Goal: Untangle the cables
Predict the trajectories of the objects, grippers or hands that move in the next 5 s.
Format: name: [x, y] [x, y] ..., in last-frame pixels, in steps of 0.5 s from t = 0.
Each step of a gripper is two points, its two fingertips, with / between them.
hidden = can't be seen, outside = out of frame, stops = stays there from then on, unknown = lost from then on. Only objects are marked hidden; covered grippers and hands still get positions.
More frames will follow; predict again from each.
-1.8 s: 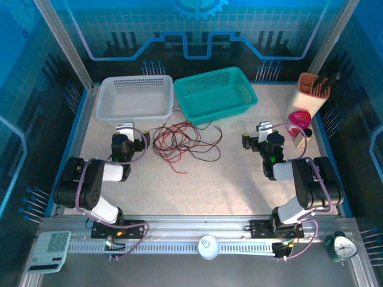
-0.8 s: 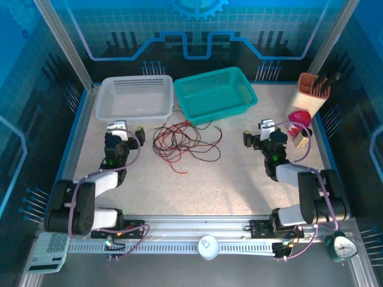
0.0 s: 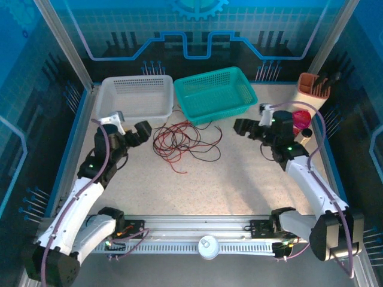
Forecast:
black cable: [199, 146] [199, 146] [199, 146] [199, 146] [199, 146] [199, 146] [198, 142] [196, 133] [199, 119] [208, 102] [214, 83]
robot's left gripper: [128, 130]/[146, 123] [144, 152]/[162, 145] [143, 151]/[161, 144] [143, 151]/[161, 144] [143, 151]/[161, 144] [143, 151]/[160, 143] [143, 151]/[161, 143] [146, 140]/[164, 135] [156, 135]/[174, 134] [171, 123]/[189, 127] [159, 124]/[179, 124]
robot's right gripper: [236, 121]/[250, 123] [194, 149]/[206, 151] [186, 140]/[196, 143] [185, 139]/[192, 141] [183, 138]/[189, 140] [184, 141]/[185, 141] [184, 125]/[185, 125] [189, 115]/[190, 115] [196, 87]/[196, 87] [206, 55]/[207, 55] [215, 35]/[215, 35]

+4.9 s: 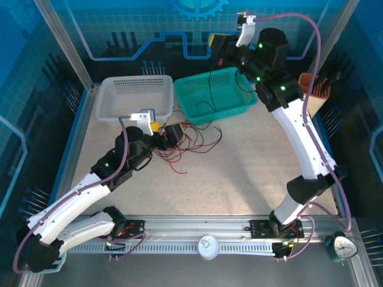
black cable: [211, 87] [227, 67] [215, 87] [212, 97] [211, 99] [207, 101] stops
robot's left gripper: [160, 124]/[180, 124] [163, 127]/[183, 126] [164, 128]/[184, 127] [164, 128]/[185, 128] [164, 128]/[184, 127] [163, 130]/[183, 128] [158, 143]/[179, 140] [160, 146]/[181, 144] stops
robot's right gripper: [211, 37]/[211, 37] [227, 33]/[227, 33] [209, 61]/[209, 61] [212, 90]/[212, 90] [214, 79]/[225, 82] [225, 89]/[236, 93] [216, 141]/[225, 145] [213, 147]/[221, 150] [213, 142]/[219, 145] [215, 142]/[220, 145] [215, 145]/[218, 146]

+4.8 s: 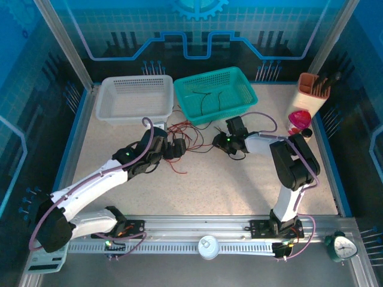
robot's left gripper: [160, 146]/[181, 144] [161, 144]/[182, 142] [162, 141]/[183, 139] [162, 141]/[182, 139] [162, 141]/[182, 139] [162, 141]/[182, 139] [162, 141]/[182, 139] [156, 151]/[174, 146] [156, 155]/[167, 151] [161, 152]/[168, 149] [164, 151]/[165, 150]
robot's right gripper: [215, 144]/[220, 147] [216, 143]/[216, 144] [216, 122]/[219, 123] [212, 139]/[219, 143] [212, 143]/[219, 147] [212, 143]/[214, 144] [216, 130]/[216, 131] [200, 130]/[208, 131] [201, 137]/[210, 137] [204, 138]/[213, 138] [203, 139]/[213, 138]

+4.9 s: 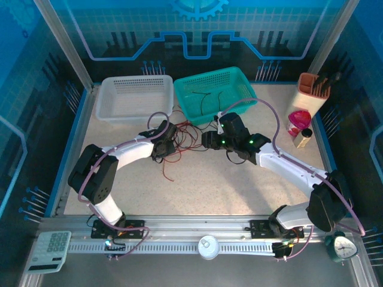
red cable: [186, 149] [185, 140] [187, 123] [190, 113] [191, 110] [191, 111] [190, 111] [190, 110] [189, 109] [186, 108] [184, 108]
black cable: [190, 142] [188, 138] [189, 124] [190, 114] [191, 111] [190, 111] [190, 110] [190, 109] [188, 108] [185, 107] [183, 106]
long black cable: [179, 133] [179, 133] [183, 138] [186, 140] stops
robot's left gripper: [165, 151]/[165, 151] [165, 134]/[166, 134] [173, 111]/[174, 111] [178, 91]/[178, 91] [180, 91]/[180, 91] [181, 93]/[181, 93] [181, 92]/[181, 92] [184, 91]/[184, 91] [178, 89]/[178, 89] [174, 85]/[174, 84] [174, 84]/[174, 83]
robot's right gripper: [204, 138]/[213, 138] [200, 140]/[210, 139] [198, 139]/[208, 138] [202, 127]/[213, 125] [210, 119]/[221, 116] [206, 129]/[216, 124] [197, 127]/[206, 126] [197, 125]/[206, 126] [209, 122]/[215, 123] [191, 126]/[197, 126] [191, 114]/[196, 113]

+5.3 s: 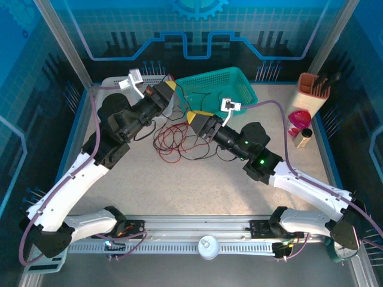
red cable: [184, 108] [184, 108] [186, 110] [206, 127] [197, 114] [206, 115] [200, 112] [197, 112] [198, 113] [196, 113] [191, 114]
black cable: [183, 106] [183, 106] [184, 108] [204, 117] [206, 114] [210, 116] [204, 114] [201, 113] [203, 115] [202, 115] [197, 118]
robot's left gripper: [174, 84]/[174, 84] [173, 84]/[173, 83] [174, 84]/[174, 84] [174, 101]/[183, 94] [174, 121]/[187, 119] [185, 130]/[199, 130] [189, 139]/[203, 140] [197, 137]/[211, 139] [180, 134]/[194, 135] [205, 142]/[219, 150] [199, 127]/[219, 132]
robot's right gripper: [189, 114]/[194, 113] [189, 115]/[194, 115] [193, 116]/[194, 116] [214, 85]/[214, 85] [215, 76]/[216, 76] [211, 76]/[212, 76] [212, 73]/[212, 73] [204, 78]/[204, 78] [208, 76]/[209, 75] [204, 76]/[205, 76] [201, 79]/[202, 79]

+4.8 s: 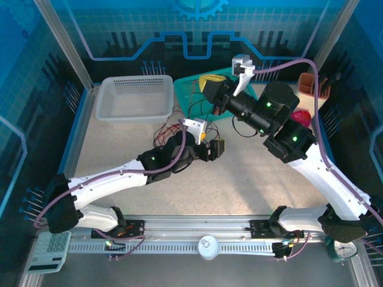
red cable: [194, 114] [187, 114] [187, 116] [194, 118] [208, 121] [202, 114] [219, 107] [236, 100] [255, 93] [280, 91] [306, 89]
black cable: [200, 117] [193, 120] [193, 120] [198, 117] [204, 115] [187, 104] [183, 103] [180, 103] [172, 102] [151, 101] [130, 100]
robot's left gripper: [205, 135]/[222, 141] [193, 121]/[214, 125] [195, 124]/[208, 127] [207, 133]/[208, 134] [204, 143]/[205, 143] [171, 128]/[172, 129] [145, 112]/[146, 112] [137, 110]/[137, 110] [128, 109]/[128, 109] [112, 96]/[113, 96] [90, 94]/[91, 93]
robot's right gripper: [201, 79]/[202, 78] [200, 81]/[200, 81] [202, 79]/[202, 79] [214, 66]/[215, 66] [246, 55]/[246, 55] [266, 64]/[266, 65] [279, 76]/[280, 76] [315, 78]/[316, 79] [319, 74]/[320, 74] [334, 71]/[335, 71] [333, 67]/[334, 67]

